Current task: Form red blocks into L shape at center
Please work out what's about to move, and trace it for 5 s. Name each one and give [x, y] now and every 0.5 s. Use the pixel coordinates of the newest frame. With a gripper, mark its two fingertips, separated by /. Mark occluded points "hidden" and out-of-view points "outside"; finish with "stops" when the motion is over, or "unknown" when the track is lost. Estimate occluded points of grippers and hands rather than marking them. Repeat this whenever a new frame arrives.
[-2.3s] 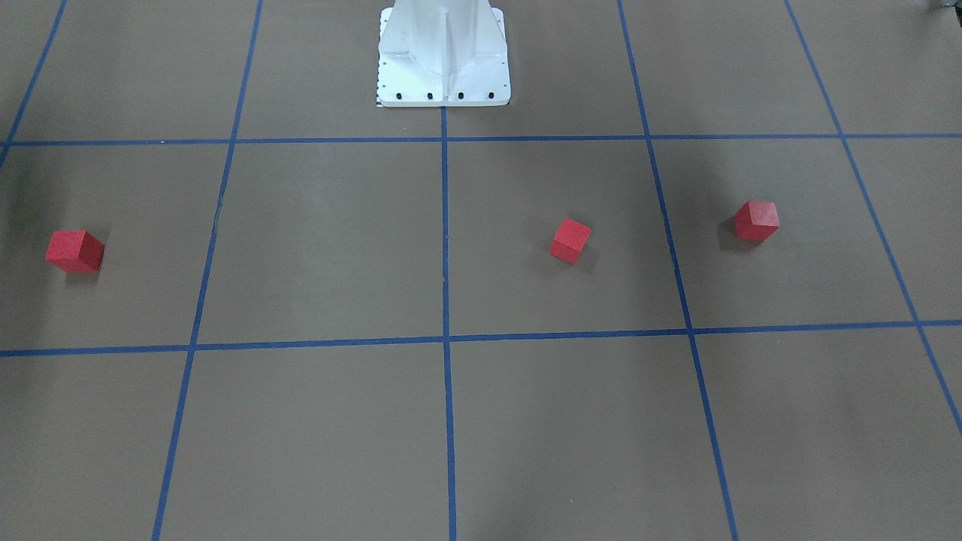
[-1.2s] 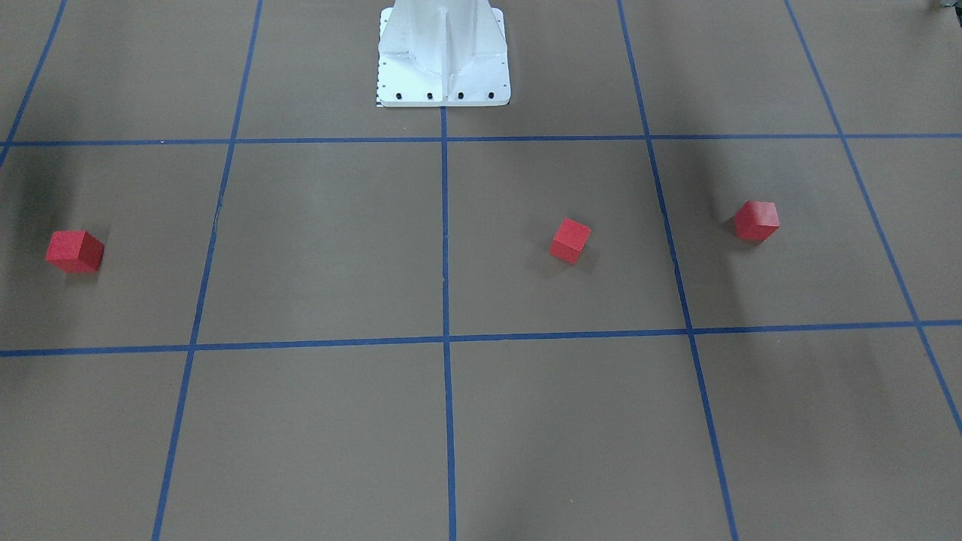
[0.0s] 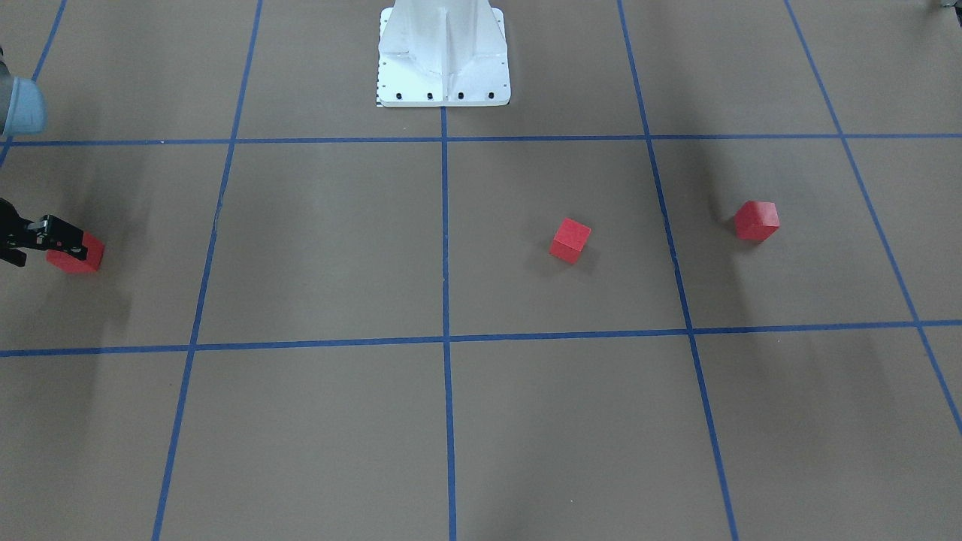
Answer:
red block: [75, 251] [77, 252] [79, 253] [131, 255] [226, 256] [307, 256] [360, 254] [413, 252] [448, 251] stops
robot's right gripper: [84, 254]/[28, 260] [90, 252]/[34, 258] [97, 250]/[50, 255] [104, 250]/[72, 255] [215, 259]/[184, 263] [381, 259]/[351, 259] [455, 251]/[425, 250] stops

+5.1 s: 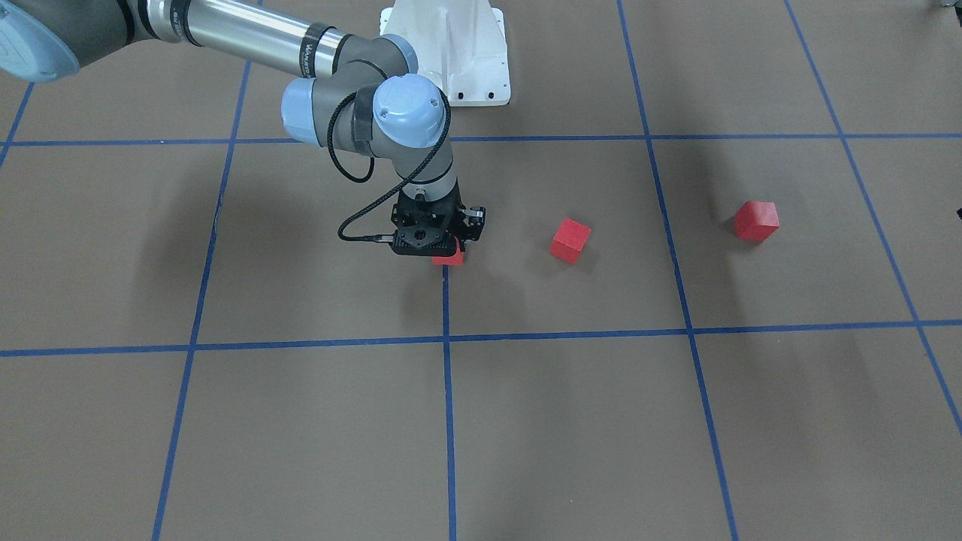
robot's left gripper: outside/[960, 218] outside/[960, 218] outside/[957, 219] [903, 240]/[863, 240] [749, 247]/[710, 253] [642, 224]/[613, 247] [600, 209]/[574, 241] [580, 207]/[556, 240] [575, 212]/[551, 246] [580, 221]/[557, 255] [585, 230]/[564, 261]
robot's right gripper: [459, 248]/[430, 246] [456, 248]/[426, 247] [467, 244]/[416, 243] [404, 244]/[347, 244] [278, 254]/[219, 261] [243, 257]/[184, 263] [232, 249]/[173, 254] stops

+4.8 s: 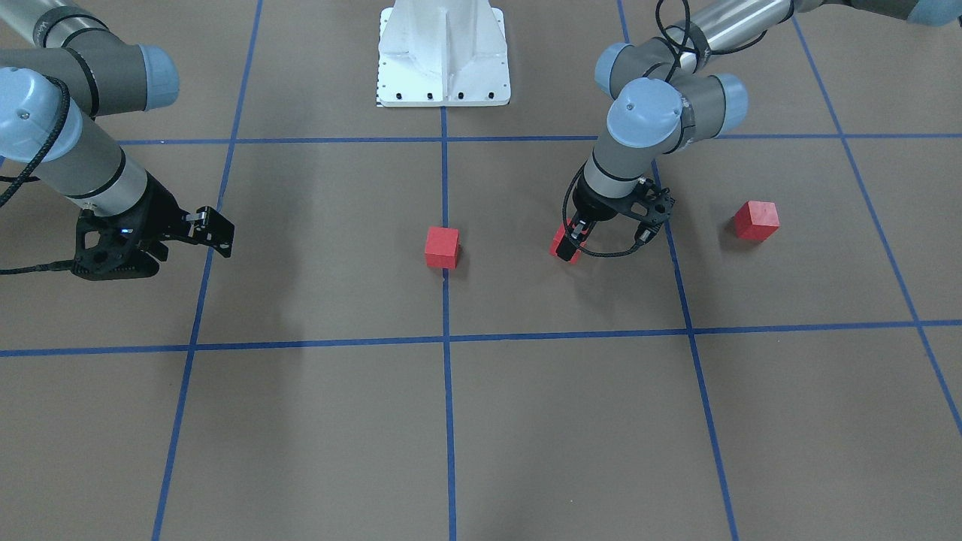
red block: [570, 240] [568, 242] [519, 250] [464, 260] [447, 269] [431, 278] [430, 274] stops
robot's left gripper: [583, 227]/[562, 259] [581, 239]/[567, 260] [543, 241]/[519, 255] [476, 275]/[444, 277] [455, 303]/[423, 303] [449, 294]/[418, 294] [448, 289]/[418, 289] stops

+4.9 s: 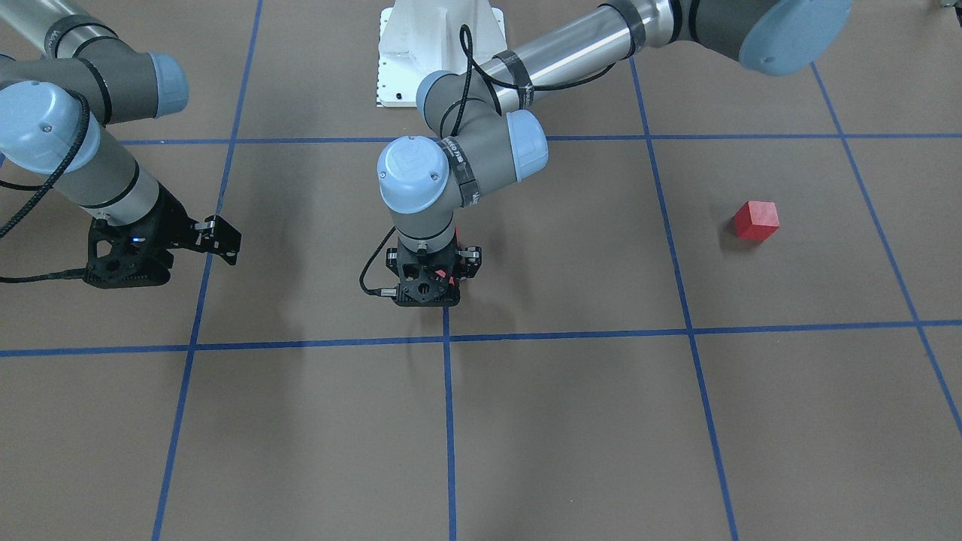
robot's left gripper: [454, 285]/[424, 285] [456, 286]/[426, 286] [458, 286]/[428, 287] [463, 286]/[433, 286] [462, 285]/[432, 285] [461, 284]/[431, 284] [461, 283]/[431, 284] [461, 283]/[432, 284] [470, 281]/[425, 282] [478, 276]/[422, 278] [618, 253]/[562, 252]

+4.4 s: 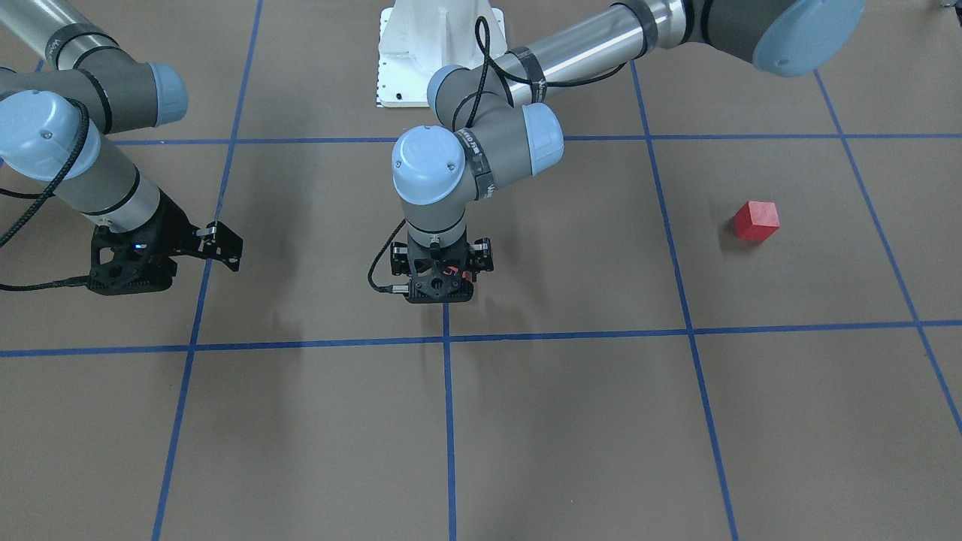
robot's left gripper: [472, 278]/[417, 280] [572, 257]/[517, 257] [748, 245]/[694, 239] [792, 229]/[740, 224] [799, 229]/[749, 225] [798, 232]/[749, 228] [798, 233]/[749, 230] [790, 230]/[743, 226] [785, 230]/[742, 227] [778, 229]/[741, 226] [769, 228]/[741, 225]

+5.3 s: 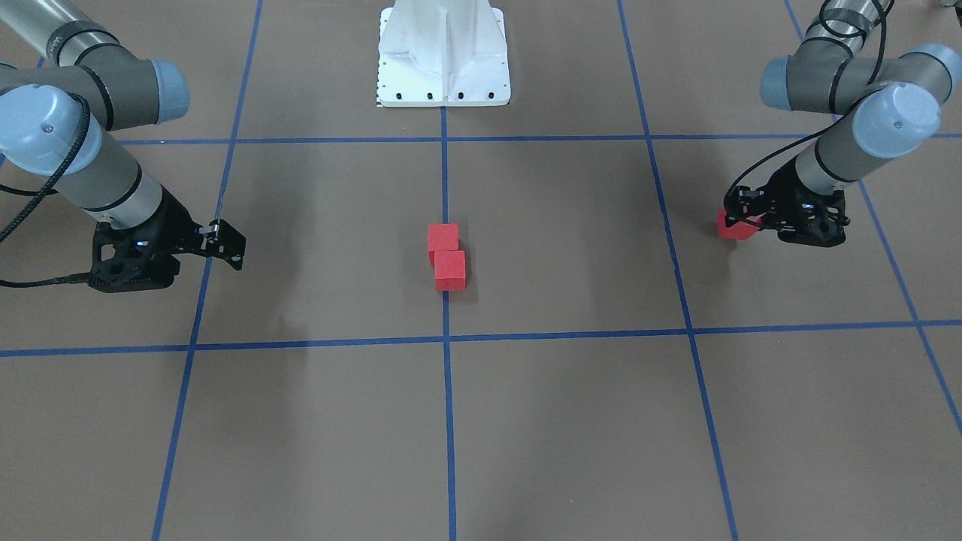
red block: [738, 221] [675, 236] [609, 246] [540, 253] [511, 261] [499, 269] [487, 276] [483, 274] stops
robot's left gripper: [746, 229]/[719, 225] [692, 239]/[668, 249] [596, 244]/[584, 267] [537, 240]/[532, 268] [506, 254]/[506, 281] [496, 263]/[499, 291] [493, 263]/[497, 291] [490, 261]/[493, 289] stops

